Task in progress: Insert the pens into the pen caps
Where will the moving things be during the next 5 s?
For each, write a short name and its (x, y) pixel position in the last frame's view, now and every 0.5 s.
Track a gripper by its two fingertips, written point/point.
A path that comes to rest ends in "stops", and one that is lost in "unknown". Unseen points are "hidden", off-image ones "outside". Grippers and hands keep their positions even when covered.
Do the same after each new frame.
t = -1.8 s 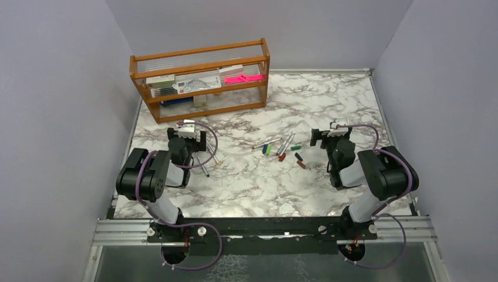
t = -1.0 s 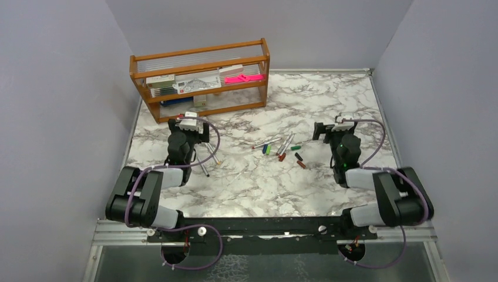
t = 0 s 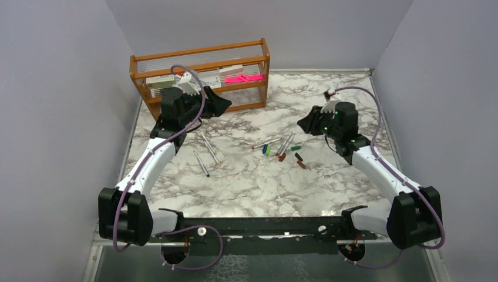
white pen with green tip: (266, 143) (266, 143) (266, 143) (266, 143) (266, 143) (266, 143) (266, 143) (268, 140) (272, 132) hidden hidden
robot's left gripper: (220, 102)/(231, 102) (212, 106)/(226, 109) (246, 129)/(248, 131) (253, 125)/(261, 135) (255, 130)/(261, 141) (255, 141)/(261, 151) (261, 147)/(262, 147) (262, 146)/(262, 146) (270, 132)/(270, 133) (279, 137)/(279, 138) (278, 131)/(285, 141)
robot's right gripper: (297, 122)/(303, 122) (282, 125)/(291, 124) (288, 123)/(300, 124) (301, 123)/(313, 123) (302, 122)/(314, 121) (304, 121)/(316, 121) (306, 120)/(319, 120) (296, 124)/(309, 125) (285, 124)/(294, 127) (284, 123)/(285, 124) (282, 124)/(283, 125)

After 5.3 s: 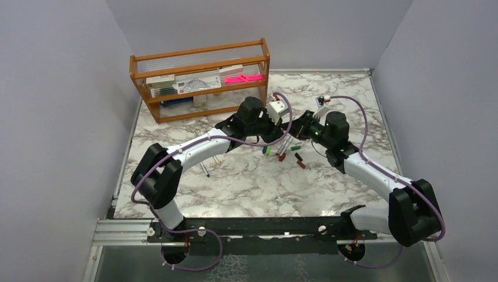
white pen with green tip: hidden hidden (272, 122) (252, 111) (239, 108) (239, 108) (240, 108) (250, 111) (265, 116) (273, 122) (275, 124)
light green pen cap: (268, 150) (268, 150) (268, 150) (268, 150) (268, 150) (268, 150) (268, 150) (268, 141) (274, 113) (280, 100) (282, 97)
robot's left gripper: (285, 135)/(285, 135) (286, 135)/(287, 136) (275, 129)/(276, 130) (254, 110)/(256, 111) (241, 112)/(243, 112) (241, 112)/(243, 112) (241, 113)/(243, 113) (254, 115)/(256, 115) (277, 119)/(277, 120) (284, 126)/(285, 126) (286, 129)/(287, 130)
robot's right gripper: (281, 125)/(282, 125) (280, 125)/(281, 125) (286, 120)/(296, 123) (271, 135)/(278, 135) (267, 146)/(274, 145) (267, 147)/(274, 146) (268, 147)/(273, 146) (267, 137)/(268, 137) (276, 104)/(277, 104) (285, 91)/(286, 91) (286, 89)/(287, 89)

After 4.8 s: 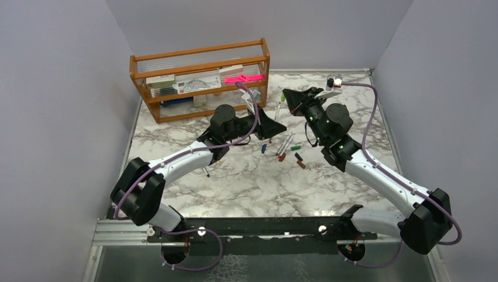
white pen with green tip: (275, 123) (275, 125) (276, 126) (276, 126) (276, 126) (274, 124) (271, 119) (269, 120) (269, 123) (272, 121) (280, 114)
light green pen cap: (282, 97) (282, 97) (281, 100) (281, 102) (281, 105) (278, 105) (275, 103) (274, 106) (275, 110) (276, 107) (283, 102)
robot's left gripper: (286, 128)/(287, 128) (286, 130)/(287, 131) (287, 131)/(287, 132) (286, 132)/(287, 132) (286, 132)/(287, 132) (284, 129)/(285, 129) (281, 123)/(282, 124) (279, 119)/(280, 121) (280, 122)/(281, 124) (282, 120)/(283, 121) (290, 114)/(291, 115)
robot's right gripper: (286, 89)/(287, 89) (285, 89)/(287, 89) (283, 94)/(285, 94) (284, 93)/(286, 94) (283, 96)/(284, 96) (281, 101)/(282, 101) (279, 101)/(283, 100) (278, 99)/(287, 95) (270, 101)/(274, 99) (273, 98)/(275, 97) (278, 94)/(280, 93)

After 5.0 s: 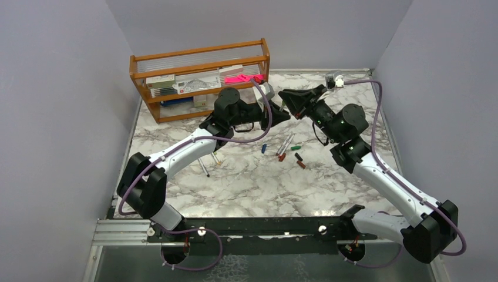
white pen with green tip: (280, 114) (278, 111) hidden hidden (282, 114) (302, 130) (306, 133) stops
light green pen cap: (283, 102) hidden (282, 95) (282, 95) (276, 90) hidden hidden (307, 122) stops
robot's left gripper: (290, 114)/(291, 115) (287, 113)/(287, 114) (286, 112)/(287, 113) (287, 109)/(292, 118) (264, 123)/(277, 138) (260, 126)/(273, 140) (260, 128)/(273, 141) (275, 130)/(283, 136) (281, 130)/(292, 137) (274, 136)/(284, 143) (277, 138)/(282, 142)
robot's right gripper: (278, 94)/(280, 93) (273, 94)/(275, 93) (267, 98)/(275, 95) (274, 102)/(276, 101) (273, 97)/(276, 97) (305, 118)/(307, 118) (300, 125)/(309, 125) (306, 112)/(316, 113) (318, 111)/(331, 115) (318, 110)/(327, 113) (318, 111)/(327, 113)

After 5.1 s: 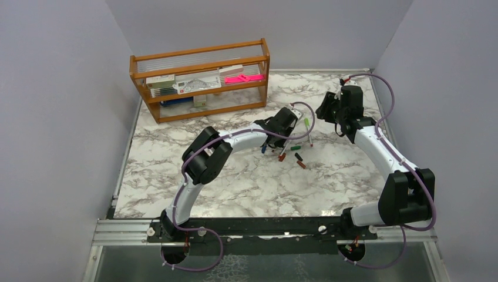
white pen with black tip: (284, 143) (280, 137) (287, 134) (294, 130) (299, 127) (291, 124) (262, 115) (263, 117) (262, 119) stops
robot's left gripper: (279, 140)/(281, 142) (278, 141)/(278, 141) (291, 132)/(291, 132) (299, 129)/(299, 129) (299, 130)/(302, 132) (296, 130)/(296, 130) (268, 121)/(269, 121) (268, 123)/(269, 123) (267, 125)/(268, 125) stops
robot's right gripper: (318, 111)/(327, 113) (315, 122)/(324, 124) (298, 119)/(305, 120) (299, 117)/(300, 117) (298, 115)/(298, 115) (297, 117)/(304, 118) (305, 144)/(316, 147) (297, 160)/(309, 161) (294, 166)/(303, 166) (293, 166)/(301, 166) (296, 158)/(303, 158)

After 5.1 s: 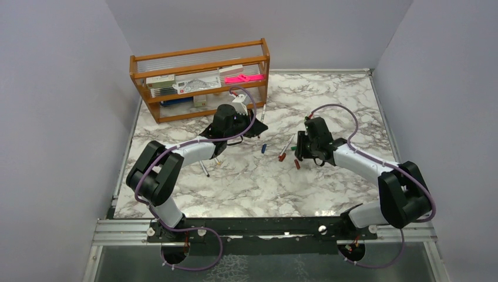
white pen with black tip: (261, 122) (261, 122) (261, 122) (261, 124) (261, 125) (265, 126) (275, 129) (277, 130) stops
black pen cap: (299, 157) (299, 157) (299, 157) hidden hidden (294, 142) (286, 119) (284, 110) (282, 101) (282, 103) (282, 106)
robot's left gripper: (267, 127)/(267, 127) (266, 128)/(267, 128) (266, 128)/(267, 128) (266, 129)/(267, 129) (265, 131)/(266, 131) (271, 132)/(271, 132) (284, 134)/(284, 134) stops
robot's right gripper: (296, 153)/(304, 153) (297, 154)/(306, 154) (297, 154)/(306, 153) (296, 155)/(304, 154) (297, 156)/(300, 155) (294, 138)/(295, 138) (283, 108)/(284, 109) (282, 101)/(283, 101) (282, 100)/(283, 100) (281, 101)/(283, 101) (281, 104)/(282, 104)

